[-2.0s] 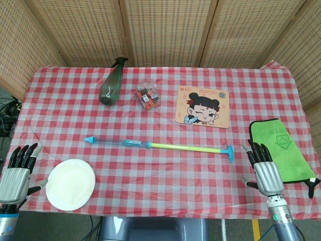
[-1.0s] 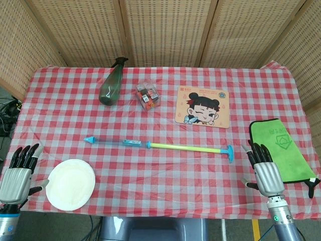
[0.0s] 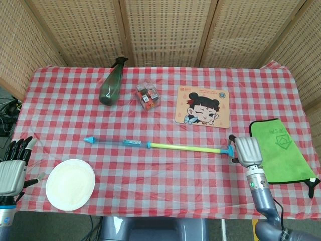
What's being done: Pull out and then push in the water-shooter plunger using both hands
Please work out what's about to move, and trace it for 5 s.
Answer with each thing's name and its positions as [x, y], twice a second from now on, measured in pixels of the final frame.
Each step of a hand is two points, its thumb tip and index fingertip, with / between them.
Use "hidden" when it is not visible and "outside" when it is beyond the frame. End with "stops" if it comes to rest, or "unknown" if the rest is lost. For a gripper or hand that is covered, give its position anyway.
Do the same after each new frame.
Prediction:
blue and yellow water shooter: [159, 146] [159, 146] [159, 146] [159, 146] [158, 146] [157, 144] [156, 136] [155, 124] [150, 117] [148, 116] [148, 116]
left robot hand: [44, 174]/[36, 140] [43, 174]/[35, 139] [43, 173]/[36, 138] [44, 173]/[37, 138] [44, 173]/[37, 138] [44, 171]/[36, 135] [47, 164]/[39, 128] [52, 153]/[47, 116] [61, 136]/[58, 103] [67, 126]/[67, 105] [67, 125]/[68, 106]
right robot hand: [230, 160]/[229, 144] [219, 153]/[219, 145] [220, 155]/[219, 147] [222, 156]/[221, 147] [222, 156]/[221, 148] [221, 151]/[221, 142] [222, 142]/[221, 134] [222, 132]/[221, 123] [221, 124]/[219, 115] [219, 122]/[217, 113] [218, 121]/[217, 112]

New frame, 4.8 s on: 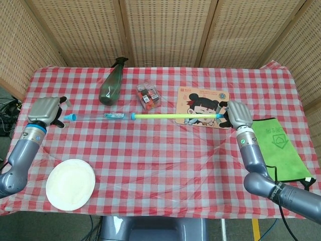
blue and yellow water shooter: [148, 116] [147, 116] [146, 116] [146, 117] [147, 119] [149, 121] [150, 124] [151, 126] [150, 128] stops
left robot hand: [68, 125]/[69, 105] [66, 127]/[67, 108] [70, 125]/[73, 111] [75, 124]/[77, 113] [79, 124]/[81, 115] [87, 125]/[89, 116] [95, 127]/[98, 117] [100, 129]/[104, 119] [104, 131]/[108, 122] [106, 133]/[112, 123] [110, 134]/[115, 124]
right robot hand: [219, 122]/[217, 112] [218, 121]/[217, 112] [217, 122]/[216, 113] [216, 123]/[215, 113] [214, 125]/[213, 115] [208, 128]/[207, 119] [202, 131]/[200, 122] [197, 134]/[195, 125] [192, 136]/[190, 127] [189, 137]/[187, 128] [189, 138]/[186, 129]

